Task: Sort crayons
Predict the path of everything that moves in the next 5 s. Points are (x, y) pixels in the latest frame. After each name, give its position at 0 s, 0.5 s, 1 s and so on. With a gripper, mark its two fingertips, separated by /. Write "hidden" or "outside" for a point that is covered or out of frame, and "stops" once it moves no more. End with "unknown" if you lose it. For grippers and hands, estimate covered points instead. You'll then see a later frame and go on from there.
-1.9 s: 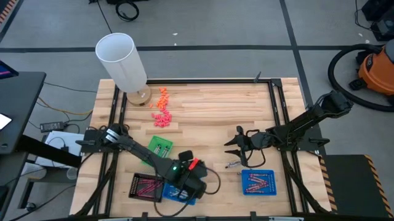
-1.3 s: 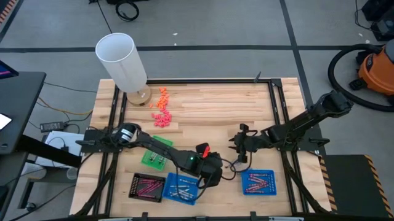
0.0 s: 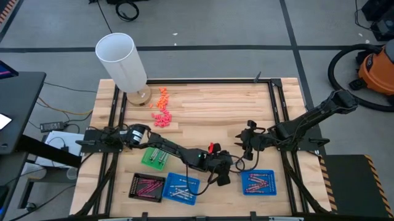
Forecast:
robot's left gripper: (228, 160)/(230, 167) (230, 156)/(232, 163) (232, 156)/(234, 163) (232, 158)/(234, 164) (228, 155)/(230, 162) (230, 154)/(231, 161) (230, 153)/(230, 155) (229, 148)/(229, 148) (221, 149)/(222, 149) (209, 158)/(209, 158) (200, 169)/(200, 169)
robot's right gripper: (235, 143)/(236, 138) (235, 144)/(235, 139) (234, 144)/(235, 138) (234, 144)/(235, 138) (234, 144)/(235, 138) (236, 145)/(236, 140) (236, 145)/(236, 139) (235, 139)/(237, 133) (238, 134)/(240, 128) stops

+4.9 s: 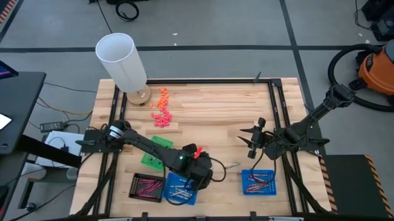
robot's left gripper: (202, 165)/(202, 166) (187, 187)/(187, 187) (176, 185)/(177, 189) (183, 173)/(185, 180) (209, 166)/(211, 175) (222, 163)/(225, 172) (231, 159)/(234, 167) (231, 161)/(234, 169) (230, 163)/(231, 166) (221, 157)/(221, 158) (191, 149)/(192, 150)

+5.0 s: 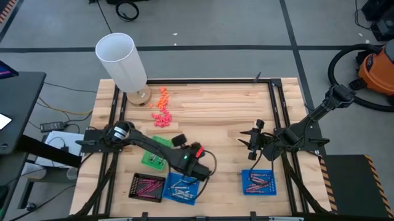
robot's left gripper: (191, 149)/(192, 150) (174, 155)/(174, 156) (164, 152)/(164, 152) (153, 154)/(154, 154) (153, 156)/(155, 158) (161, 144)/(166, 149) (182, 131)/(185, 136) (190, 128)/(190, 134) (203, 134)/(202, 140) (195, 132)/(195, 138) (192, 131)/(192, 137)
robot's right gripper: (238, 139)/(240, 133) (238, 139)/(240, 133) (238, 140)/(239, 134) (238, 140)/(239, 134) (238, 140)/(239, 134) (237, 139)/(239, 133) (234, 142)/(235, 136) (225, 146)/(225, 140) (219, 150)/(220, 145) (222, 162)/(222, 157) (223, 172)/(224, 166)

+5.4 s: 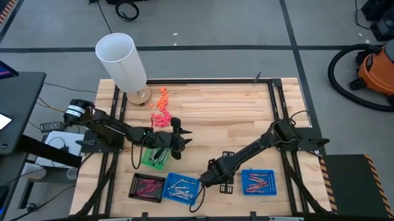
robot's left gripper: (192, 132)/(192, 139) (193, 133)/(193, 139) (193, 133)/(193, 139) (193, 133)/(193, 139) (193, 133)/(193, 139) (193, 133)/(193, 139) (193, 133)/(193, 140) (194, 140)/(193, 147) (197, 148)/(195, 155) (198, 149)/(197, 155) (199, 148)/(199, 150)
robot's right gripper: (229, 178)/(229, 172) (236, 179)/(236, 174) (239, 179)/(239, 173) (242, 177)/(242, 171) (241, 176)/(240, 172) (240, 173)/(239, 172) (227, 163)/(227, 162) (208, 159)/(208, 158) (193, 154)/(193, 153) (190, 149)/(190, 147) (189, 149)/(189, 148)

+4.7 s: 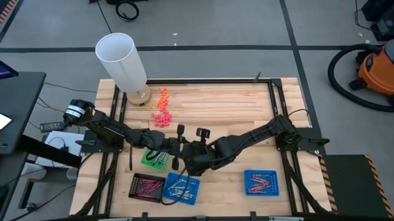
gray crayon: hidden hidden hidden hidden hidden (195, 122) (189, 121) (181, 125) (176, 138) hidden hidden
robot's left gripper: (199, 148)/(198, 152) (199, 148)/(199, 150) (199, 143)/(199, 144) (198, 134)/(197, 135) (196, 135)/(196, 136) (196, 123)/(196, 124) (189, 120)/(189, 121) (182, 121)/(182, 121) (175, 141)/(175, 142) (160, 147)/(161, 148) (160, 151)/(161, 151)
robot's right gripper: (189, 148)/(189, 147) (189, 149)/(189, 148) (194, 150)/(195, 144) (201, 137)/(202, 129) (207, 129)/(209, 122) (213, 120)/(215, 114) (211, 115)/(213, 108) (216, 110)/(218, 104) (220, 114)/(222, 108) (221, 119)/(223, 112) (223, 114)/(225, 108)

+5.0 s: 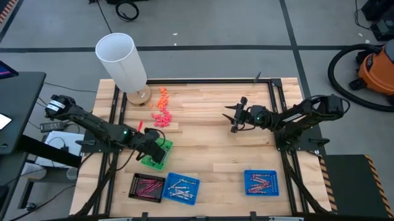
robot's left gripper: (160, 151)/(161, 151) (160, 151)/(161, 151) (157, 150)/(160, 153) (159, 143)/(162, 149) (161, 126)/(164, 132) (156, 113)/(158, 120) (157, 122)/(158, 129) (148, 125)/(147, 132) (148, 131)/(146, 138) stops
robot's right gripper: (223, 114)/(225, 108) (224, 100)/(228, 94) (222, 107)/(224, 100) (225, 111)/(226, 105) (236, 109)/(238, 104) (243, 106)/(244, 100) (250, 101)/(251, 96) stops

